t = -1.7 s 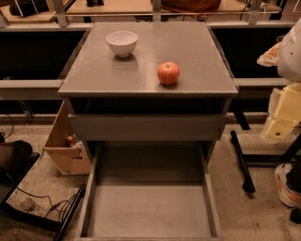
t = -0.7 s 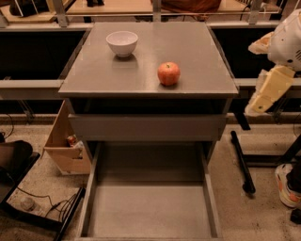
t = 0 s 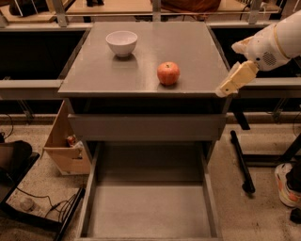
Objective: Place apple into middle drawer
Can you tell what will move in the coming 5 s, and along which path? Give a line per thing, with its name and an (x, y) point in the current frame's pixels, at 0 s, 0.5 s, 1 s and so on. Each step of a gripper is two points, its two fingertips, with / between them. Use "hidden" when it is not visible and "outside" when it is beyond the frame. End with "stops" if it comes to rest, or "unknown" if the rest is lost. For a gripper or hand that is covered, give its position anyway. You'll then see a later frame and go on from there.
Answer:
robot gripper with yellow fingers: (219, 93)/(232, 47) (209, 89)/(222, 46) (188, 85)/(198, 44) (171, 86)/(181, 48) (165, 83)/(172, 55) (163, 78)/(167, 61) (163, 77)/(166, 62) (164, 78)/(168, 60) (165, 83)/(173, 54) (165, 87)/(175, 50) (162, 88)/(171, 55)

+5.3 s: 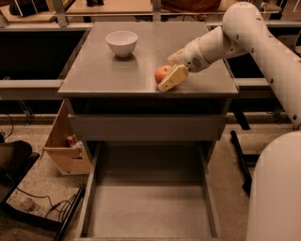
red apple: (166, 77) (166, 76) (166, 77) (178, 69) (182, 81) (182, 102) (183, 123) (183, 123) (174, 136) (161, 157) (148, 178)
robot gripper with yellow fingers: (160, 88)/(168, 59) (160, 84)/(165, 64) (159, 83)/(163, 66) (170, 78)/(174, 58) (173, 90)/(179, 69) (173, 111)/(181, 90) (173, 132)/(182, 111) (173, 131)/(183, 111) (164, 144)/(175, 124) (152, 165)/(162, 147) (140, 186)/(150, 168)

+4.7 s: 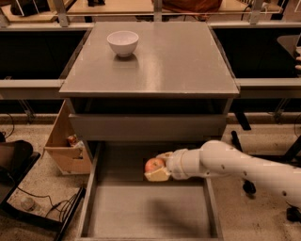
red apple: (155, 168) (145, 183) (139, 192) (137, 194) (137, 195) (137, 197) (138, 202) stops
robot gripper with yellow fingers: (146, 176)/(157, 157) (137, 192)/(147, 173) (132, 201)/(142, 182) (130, 203)/(140, 185) (130, 204)/(139, 185) (129, 207)/(142, 183) (128, 214)/(150, 177) (130, 215)/(152, 176) (135, 217)/(158, 173) (147, 210)/(172, 160) (150, 195)/(184, 143)

